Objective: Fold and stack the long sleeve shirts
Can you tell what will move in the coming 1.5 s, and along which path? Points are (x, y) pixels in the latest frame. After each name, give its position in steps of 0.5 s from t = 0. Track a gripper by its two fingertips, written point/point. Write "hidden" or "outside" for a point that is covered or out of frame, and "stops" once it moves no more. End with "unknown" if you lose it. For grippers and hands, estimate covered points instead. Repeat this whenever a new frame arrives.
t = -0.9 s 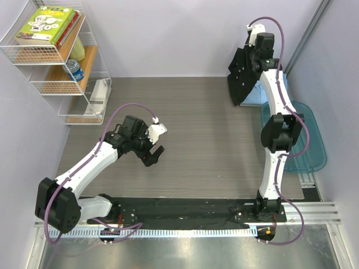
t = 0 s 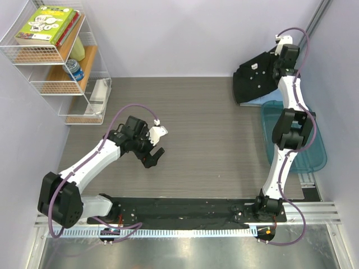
black button-up shirt: (257, 77) (259, 82) (260, 84) (261, 85)
robot's left gripper: (146, 149)/(156, 164) (146, 150)/(156, 165) (144, 149)/(156, 163) (137, 114)/(153, 121)
robot's right gripper: (277, 65)/(277, 65) (278, 75)/(278, 75) (278, 76)/(297, 75) (282, 43)/(305, 41)

